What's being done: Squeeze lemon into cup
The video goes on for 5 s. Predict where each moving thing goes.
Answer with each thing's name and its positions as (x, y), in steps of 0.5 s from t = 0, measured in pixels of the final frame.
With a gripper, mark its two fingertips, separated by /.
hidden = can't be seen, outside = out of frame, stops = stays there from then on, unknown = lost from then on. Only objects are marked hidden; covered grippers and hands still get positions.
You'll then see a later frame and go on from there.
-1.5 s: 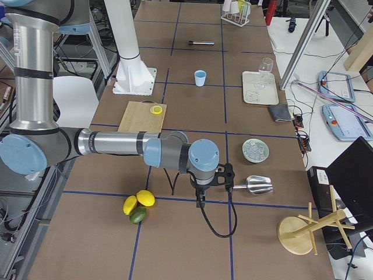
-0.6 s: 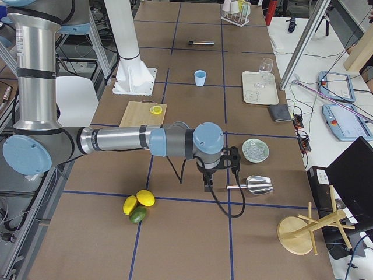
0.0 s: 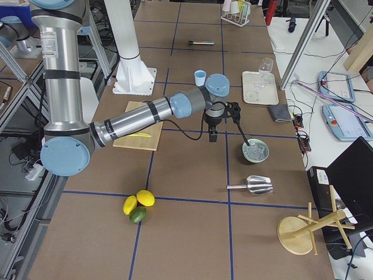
robot's left gripper: outside/(211, 1) outside/(214, 1) (218, 5)/(215, 10) (217, 12)/(215, 17) (217, 17)/(215, 22) (216, 21)/(215, 25) stops
robot's right gripper: (209, 119)/(210, 136) (200, 100)/(199, 115) (185, 94)/(182, 107) (171, 93)/(168, 105) (161, 98)/(158, 109) (159, 104)/(156, 115) (159, 105)/(156, 116) (158, 106)/(156, 116) (159, 107)/(157, 115) (159, 106)/(157, 113) (158, 106)/(157, 111)

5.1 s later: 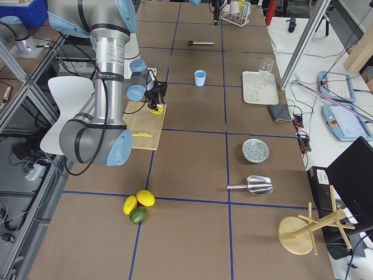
lemon slice: (159, 108) (163, 103) (169, 96) (181, 84) (192, 72) (197, 70) (200, 70) (201, 71) (201, 73) (200, 73) hidden
robot's left gripper: (217, 21)/(215, 25) (217, 21)/(216, 25) (218, 21)/(216, 26) (218, 22)/(216, 26) (218, 22)/(217, 26) (219, 22)/(217, 26) (219, 22)/(217, 27) (219, 22)/(217, 27) (219, 23)/(217, 27) (216, 29)/(215, 34) (212, 34)/(212, 40)
robot's right gripper: (159, 105)/(157, 110) (163, 100)/(161, 106) (169, 92)/(167, 98) (182, 75)/(180, 81) (193, 69)/(191, 74) (199, 67)/(197, 72) (202, 68)/(200, 73) (202, 68)/(200, 74) (202, 66)/(199, 74) (206, 65)/(203, 75) (212, 70)/(211, 80)

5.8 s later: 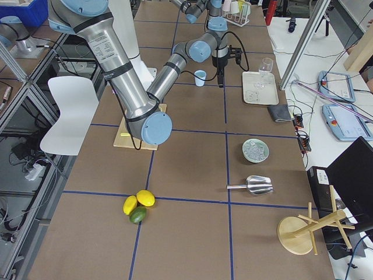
steel muddler with black tip: hidden hidden hidden hidden (202, 39) (210, 35) (219, 30) (225, 25) (229, 21) stops
robot's left gripper: (208, 39)/(208, 45) (207, 40)/(207, 45) (207, 41)/(207, 45) (207, 43)/(207, 45) (207, 41)/(207, 43) (216, 33)/(216, 35) (226, 27)/(226, 29) (234, 17)/(234, 19) (239, 12)/(237, 14) (238, 10)/(237, 11) (234, 10)/(232, 10)
robot's right gripper: (221, 76)/(221, 88) (221, 76)/(221, 87) (221, 76)/(221, 87) (221, 75)/(221, 87) (221, 75)/(221, 87) (221, 88)/(221, 100) (221, 109)/(223, 122) (218, 126)/(221, 141) (218, 143)/(221, 160) (217, 164)/(220, 184) (219, 174)/(222, 194)

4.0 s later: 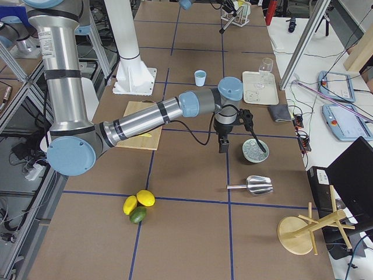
steel muddler with black tip: (230, 21) (229, 20) (228, 20) (223, 25) (214, 35) (205, 46) (205, 51) (205, 57) (205, 62) (203, 66) (202, 67)
robot's left gripper: (239, 12)/(238, 14) (238, 10)/(236, 11) (234, 10)/(232, 11) (225, 21)/(223, 22) (211, 34)/(210, 35) (209, 39)/(207, 41) (209, 47)/(207, 48) (209, 51)/(207, 53) (209, 56)/(207, 58) (206, 60)/(204, 62) (205, 62)/(203, 64)
robot's right gripper: (218, 143)/(221, 161) (217, 165)/(220, 185) (219, 174)/(222, 194) stops

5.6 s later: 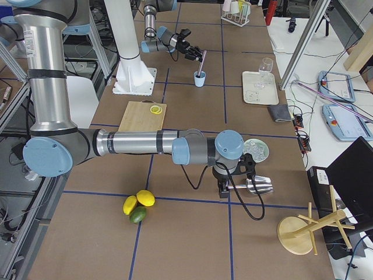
steel muddler with black tip: (202, 65) (205, 53) (209, 42) (208, 35) (204, 34) (199, 32) (197, 28) (197, 22) (196, 21) (195, 19) (198, 21)
robot's left gripper: (205, 59)/(203, 61) (205, 47)/(203, 49) (211, 32)/(209, 33) (212, 28)/(210, 30) (208, 28)/(205, 30) (202, 27)/(199, 28) (203, 23)/(200, 24) (202, 18)/(199, 19) (199, 17)/(197, 18) (200, 17)/(199, 18) (203, 21)/(202, 22)

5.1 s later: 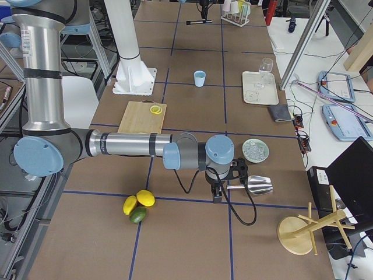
steel muddler with black tip: (199, 22) (200, 27) (199, 33) (198, 39) stops
robot's left gripper: (205, 22)/(204, 24) (207, 26)/(207, 28) (205, 34)/(205, 35) (204, 39)/(203, 41) (204, 38)/(203, 42) (207, 32)/(206, 37) (217, 17)/(215, 22) outside/(217, 5) outside/(211, 1) stops
robot's right gripper: (213, 177)/(215, 198) (212, 178)/(215, 199) (213, 177)/(216, 198) (213, 177)/(216, 198) (213, 176)/(216, 197) (213, 176)/(216, 197) (213, 176)/(216, 197) (213, 177)/(216, 198) (212, 176)/(215, 197) (208, 179)/(211, 200) (206, 182)/(207, 204)

